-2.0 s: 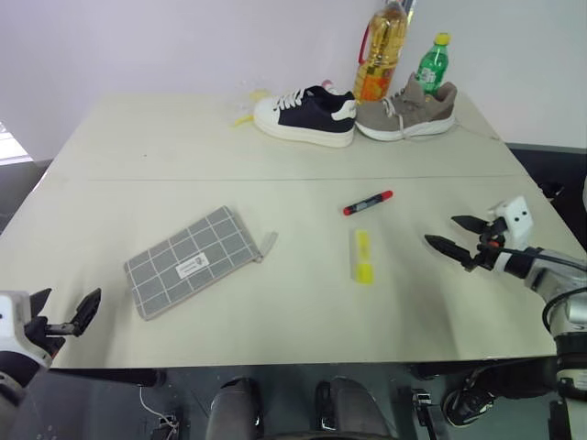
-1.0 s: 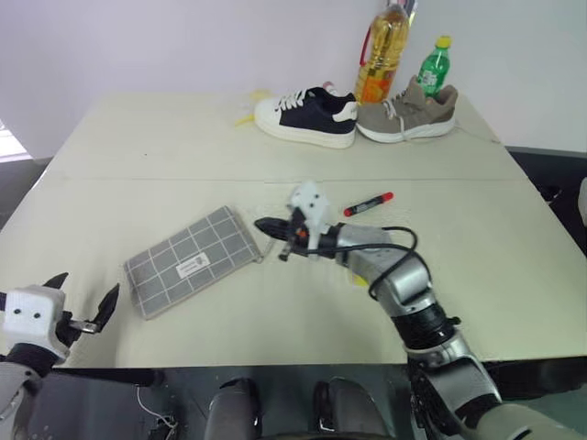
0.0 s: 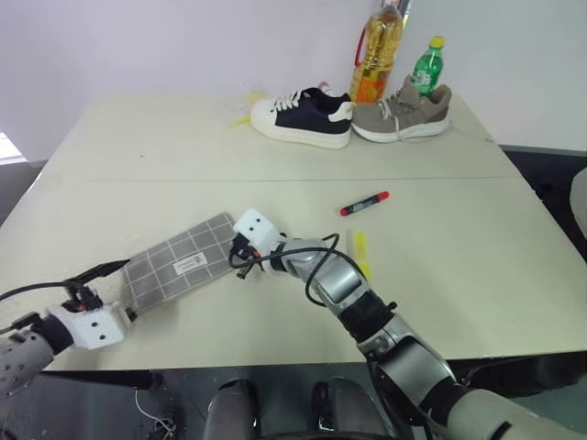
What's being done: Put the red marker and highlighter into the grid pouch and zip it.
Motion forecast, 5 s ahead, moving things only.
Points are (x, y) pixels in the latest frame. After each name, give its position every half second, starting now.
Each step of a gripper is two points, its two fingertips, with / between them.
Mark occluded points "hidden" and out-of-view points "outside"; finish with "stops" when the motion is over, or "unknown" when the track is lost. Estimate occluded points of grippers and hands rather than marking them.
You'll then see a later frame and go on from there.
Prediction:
gray grid zipper pouch: (188, 262) (202, 248) (217, 235) (230, 224) (249, 216) (290, 195) (296, 191) (264, 188) (267, 191) stops
red and black marker: (367, 203) (367, 203) (367, 203) (367, 203) (367, 203) (367, 203) (367, 203) (367, 203) (367, 203) (354, 197) (338, 190)
left gripper: (130, 260)/(158, 295) (156, 257)/(176, 281) (181, 253)/(194, 267) (203, 250)/(209, 256) (222, 241)/(228, 247) (264, 220)/(271, 225) (269, 214)/(275, 220) (233, 218)/(239, 223) (235, 220)/(241, 225) stops
right gripper: (230, 249)/(236, 243) (244, 238)/(254, 225) (258, 226)/(273, 207) (272, 211)/(284, 196) (278, 213)/(281, 209) (272, 227)/(274, 224) (267, 244)/(271, 231) (328, 200)/(353, 179) (347, 204)/(360, 191) (340, 199)/(347, 191) (327, 189)/(331, 184)

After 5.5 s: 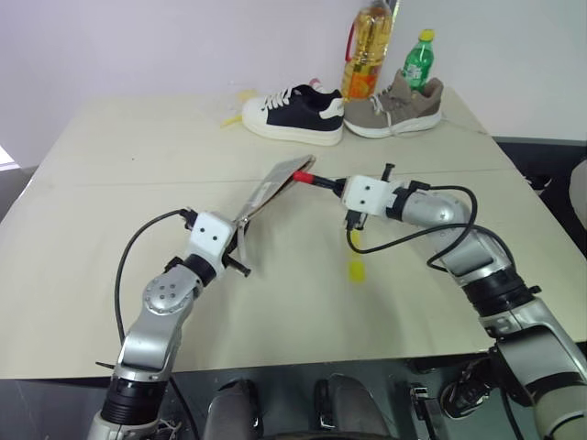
gray grid zipper pouch: (271, 191) (278, 206) (289, 216) (286, 208) (290, 205) (290, 206) (296, 211) (305, 220) (302, 207) (290, 183) (290, 185)
red and black marker: (322, 182) (319, 195) (301, 221) hidden hidden hidden hidden hidden hidden hidden hidden
yellow highlighter: (362, 256) (362, 256) (362, 256) (362, 256) (362, 256) (346, 216) (327, 214) (311, 222) hidden hidden hidden
left gripper: (239, 219)/(247, 224) (249, 228)/(254, 234) (256, 233)/(260, 238) (251, 225)/(256, 230) (256, 223)/(261, 229) (256, 224)/(260, 229) (260, 227)/(264, 233) (268, 233)/(273, 240) (270, 223)/(274, 229) (268, 206)/(271, 211) (266, 209)/(270, 214)
right gripper: (314, 180)/(316, 176) (314, 194)/(317, 190) (291, 216)/(294, 209) (327, 219)/(344, 188) (349, 251)/(358, 223) (349, 226)/(354, 207) (331, 224)/(334, 206) (314, 229)/(312, 211) (290, 240)/(292, 215) (263, 245)/(285, 210) (281, 213)/(285, 208)

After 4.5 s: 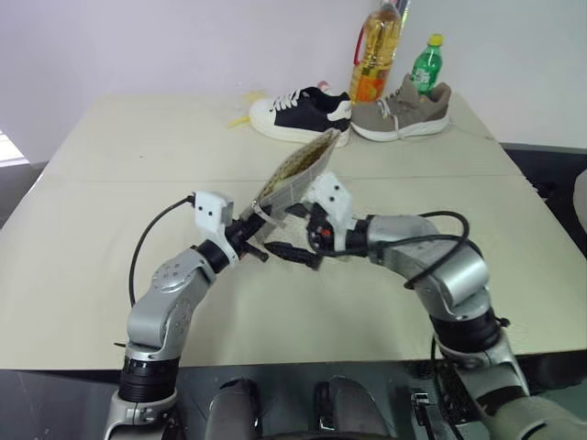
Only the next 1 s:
gray grid zipper pouch: (290, 183) (290, 185) (294, 201)
left gripper: (268, 206)/(271, 211) (266, 209)/(270, 214) (267, 222)/(270, 225)
right gripper: (263, 245)/(285, 210) (281, 213)/(285, 208) (370, 158)/(374, 153)

